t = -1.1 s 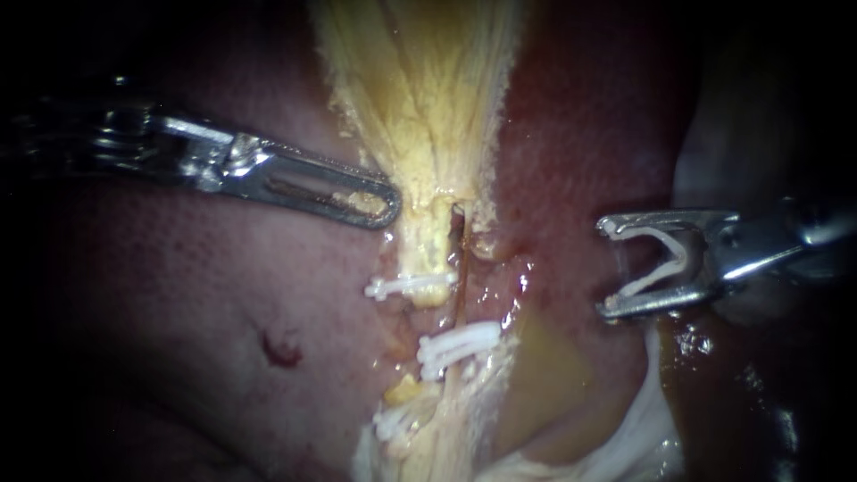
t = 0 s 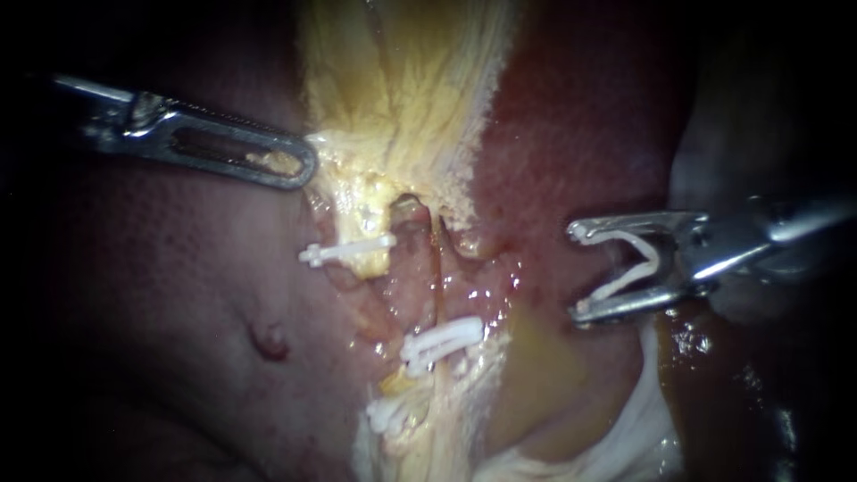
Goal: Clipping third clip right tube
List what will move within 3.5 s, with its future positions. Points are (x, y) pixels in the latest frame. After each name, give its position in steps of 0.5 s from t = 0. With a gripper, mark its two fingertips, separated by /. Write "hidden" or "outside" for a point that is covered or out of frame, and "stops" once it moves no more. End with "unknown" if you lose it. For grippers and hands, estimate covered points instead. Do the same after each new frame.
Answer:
white surgical clip: (617, 268) (532, 264) (479, 260) (447, 255) (442, 265) (449, 283) (449, 277) (454, 264)
right gripper: (570, 229)/(572, 316) (490, 229)/(487, 305) (439, 228)/(433, 297) (408, 225)/(401, 289) (397, 236)/(397, 300) (395, 253)/(406, 321) (395, 251)/(406, 313) (396, 251)/(406, 296)

